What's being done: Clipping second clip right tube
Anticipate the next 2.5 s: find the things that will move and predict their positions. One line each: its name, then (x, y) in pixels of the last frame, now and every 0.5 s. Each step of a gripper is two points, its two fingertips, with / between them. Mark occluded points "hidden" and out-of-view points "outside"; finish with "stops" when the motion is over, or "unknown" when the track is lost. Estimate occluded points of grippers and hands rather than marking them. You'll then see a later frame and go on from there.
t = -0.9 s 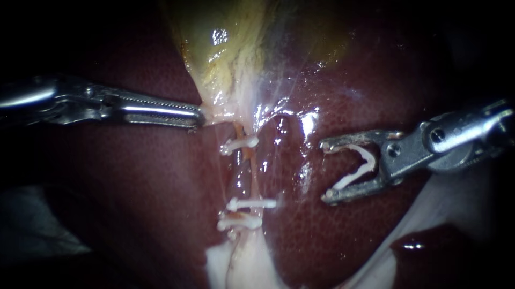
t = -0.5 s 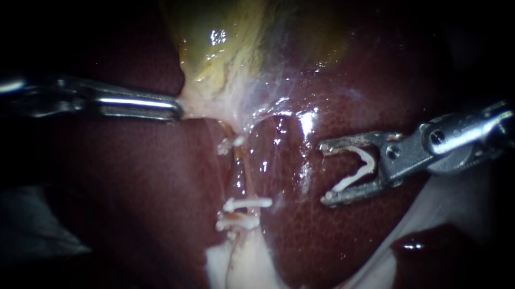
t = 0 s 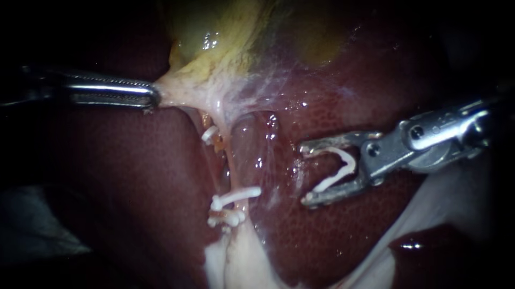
white surgical clip: (333, 169) (301, 176) (268, 182) (236, 189) (234, 194) (232, 199)
left gripper: (159, 92)/(158, 104) (161, 93)/(160, 105) (164, 95)/(162, 107) (166, 97)/(164, 108) stops
right gripper: (302, 149)/(303, 201) (271, 158)/(273, 206) (240, 168)/(242, 210) (209, 178)/(212, 214) (207, 189)/(209, 215) (204, 200)/(206, 216)

